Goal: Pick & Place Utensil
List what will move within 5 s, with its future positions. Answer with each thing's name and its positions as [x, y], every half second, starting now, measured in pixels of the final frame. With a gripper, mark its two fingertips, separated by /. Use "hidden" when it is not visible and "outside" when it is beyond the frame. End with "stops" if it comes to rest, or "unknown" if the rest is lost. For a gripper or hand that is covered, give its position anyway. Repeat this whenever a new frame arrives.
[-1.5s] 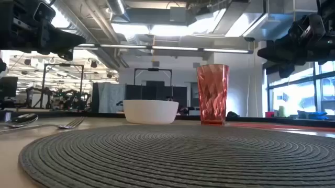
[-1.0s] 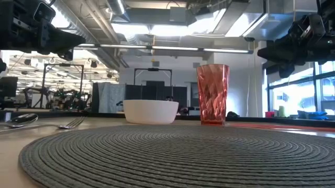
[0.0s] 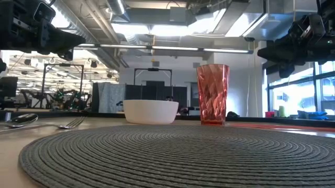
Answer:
robot's left gripper: [84, 40]/[83, 40] [84, 40]/[83, 40] [84, 40]/[83, 40] [86, 37]/[86, 36] [94, 53]/[94, 53] [94, 53]/[94, 53] [92, 45]/[92, 44] [95, 43]/[94, 43] [95, 45]/[95, 44] [94, 49]/[94, 49] [94, 51]/[94, 51]

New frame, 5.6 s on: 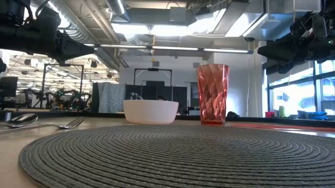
white bowl: [151, 112] [151, 112] [151, 112] [151, 112] [151, 112] [151, 112] [150, 112] [151, 97] [162, 85] [188, 95] [202, 103]
robot's left gripper: [94, 52]/[94, 52] [95, 44]/[95, 44] [118, 36]/[118, 35] [144, 64]/[144, 64] [157, 85]/[158, 83] [153, 107]/[154, 107] [152, 109]/[152, 109] [157, 88]/[157, 88] [168, 68]/[168, 68] [202, 84]/[202, 84] [214, 79]/[214, 79]

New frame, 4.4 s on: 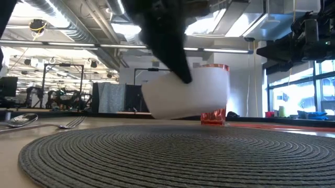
white bowl: [186, 93] [199, 101] [212, 110] [215, 112] stops
robot's left gripper: [192, 83]/[192, 83] [216, 81]/[216, 80] [213, 97]/[213, 96] [216, 58]/[218, 40] outside [86, 34]/[86, 34] [44, 81]/[44, 81] [7, 90]/[8, 90] outside/[0, 95] outside/[3, 116] outside/[8, 132]

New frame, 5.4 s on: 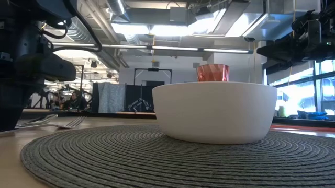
metal spoon: [26, 123] [38, 112] [103, 69] [171, 47] [202, 52] [204, 68] [202, 85] hidden hidden hidden hidden
robot's left gripper: [2, 134]/[3, 134] [12, 117]/[13, 117] [103, 75]/[103, 75] [179, 45]/[180, 45] [205, 57]/[205, 57] [206, 67]/[206, 68] [200, 90]/[199, 90] [196, 103]/[193, 105] [191, 62]/[186, 66] [127, 41]/[127, 41] [64, 95]/[64, 94]

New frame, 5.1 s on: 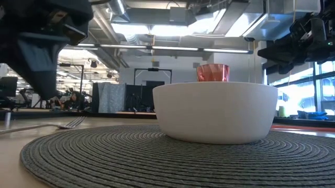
metal fork: [43, 126] [43, 126] [44, 123] [46, 117] [48, 110] [100, 62] [155, 61] [174, 71] [193, 72] [194, 91] [196, 105]
robot's left gripper: [52, 98]/[54, 98] [44, 107]/[58, 106] [45, 120]/[56, 120] [35, 140]/[45, 139] [50, 114]/[50, 114] [121, 57]/[121, 57] [178, 51]/[178, 51] [181, 69]/[181, 69] [190, 74]/[190, 74] [187, 90]/[185, 91] [188, 86]/[184, 90]

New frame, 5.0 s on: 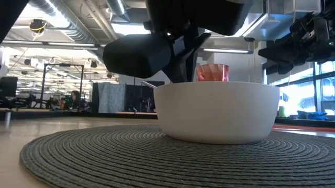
robot's left gripper: [188, 86]/[184, 90] [150, 3]/[150, 3] outside [114, 20]/[114, 20] [105, 33]/[105, 33] [100, 52]/[100, 52] [99, 56]/[99, 56] [99, 56]/[99, 56] [99, 56]/[99, 56] [99, 60]/[99, 60] [98, 61]/[98, 61]
robot's right gripper: [260, 53]/[260, 54] [260, 53]/[260, 54] [260, 49]/[260, 49] [261, 48]/[260, 49] [264, 50]/[264, 50] [263, 46]/[263, 47] [262, 38]/[262, 38] [269, 53]/[269, 53] [276, 96]/[275, 97] [272, 112]/[268, 114] [267, 106]/[262, 110]

